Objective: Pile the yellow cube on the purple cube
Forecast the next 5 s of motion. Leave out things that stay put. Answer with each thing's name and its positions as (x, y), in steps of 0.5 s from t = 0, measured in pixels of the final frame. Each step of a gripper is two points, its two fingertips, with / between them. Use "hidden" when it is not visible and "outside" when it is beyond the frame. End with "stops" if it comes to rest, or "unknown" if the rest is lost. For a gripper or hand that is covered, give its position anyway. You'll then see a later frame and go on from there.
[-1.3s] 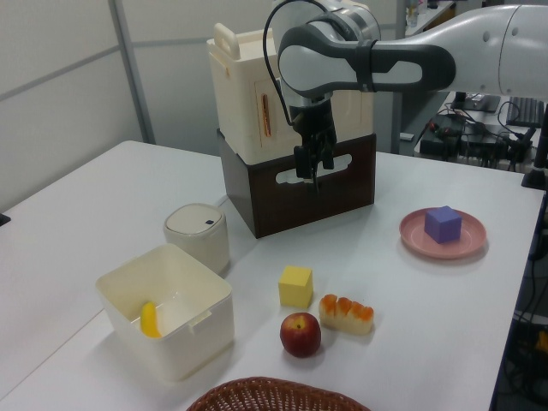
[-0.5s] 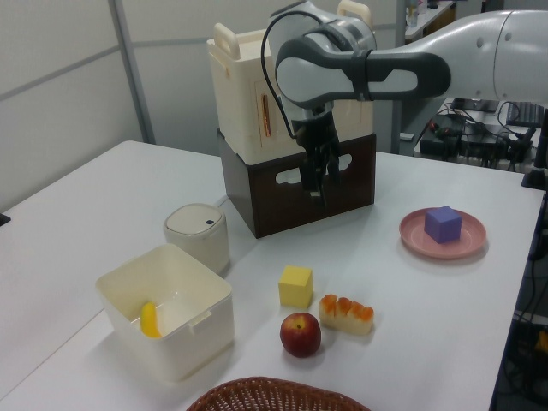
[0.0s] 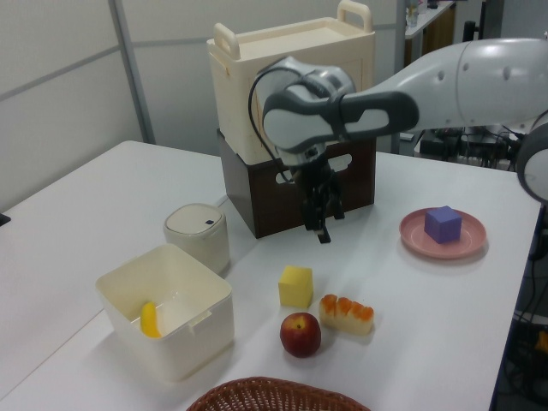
yellow cube: (295, 287) (295, 287) (295, 287) (295, 287) (295, 277) (306, 219) (349, 173) (401, 165) (426, 174) (436, 186) (445, 197)
gripper: (340, 218)/(326, 241) (329, 244)/(315, 268) (316, 267)/(299, 293) (307, 270)/(289, 296) (300, 270)/(290, 285) (308, 208)/(296, 221) (354, 161)/(343, 173) (406, 155)/(396, 166) (434, 163)/(425, 173) (444, 180)/(436, 190) (449, 187)/(442, 198)

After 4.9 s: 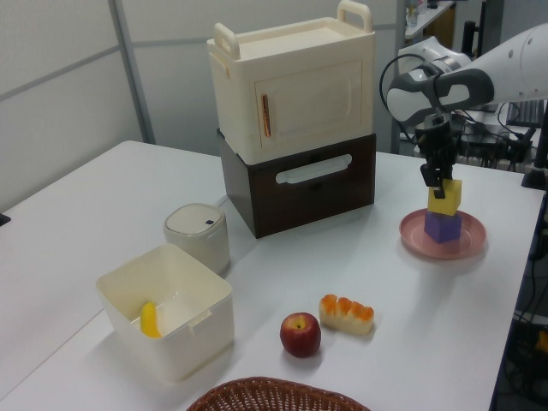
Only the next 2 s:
gripper: (449, 187)/(441, 198) (449, 179)/(436, 197) (420, 164)/(408, 183) (375, 164)/(365, 186) (336, 167)/(327, 190)

